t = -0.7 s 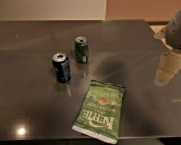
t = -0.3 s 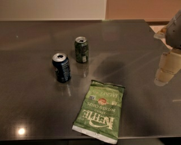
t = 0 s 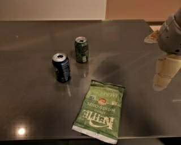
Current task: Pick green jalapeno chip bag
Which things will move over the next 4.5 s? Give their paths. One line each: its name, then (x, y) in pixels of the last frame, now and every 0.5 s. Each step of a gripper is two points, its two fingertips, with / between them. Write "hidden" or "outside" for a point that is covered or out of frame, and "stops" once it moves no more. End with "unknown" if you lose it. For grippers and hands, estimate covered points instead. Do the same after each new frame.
green jalapeno chip bag: (100, 110) (100, 110) (100, 110) (100, 110) (100, 110) (100, 110) (99, 108) (98, 105) (97, 99) (98, 91)
robot gripper: (145, 40)/(157, 89) (135, 48)/(153, 96) (126, 56)/(147, 101) (118, 63)/(139, 106) (112, 69)/(132, 112) (106, 76)/(125, 118) (104, 81)/(119, 116) (102, 84)/(113, 110) (104, 83)/(110, 101) (106, 78)/(110, 92)

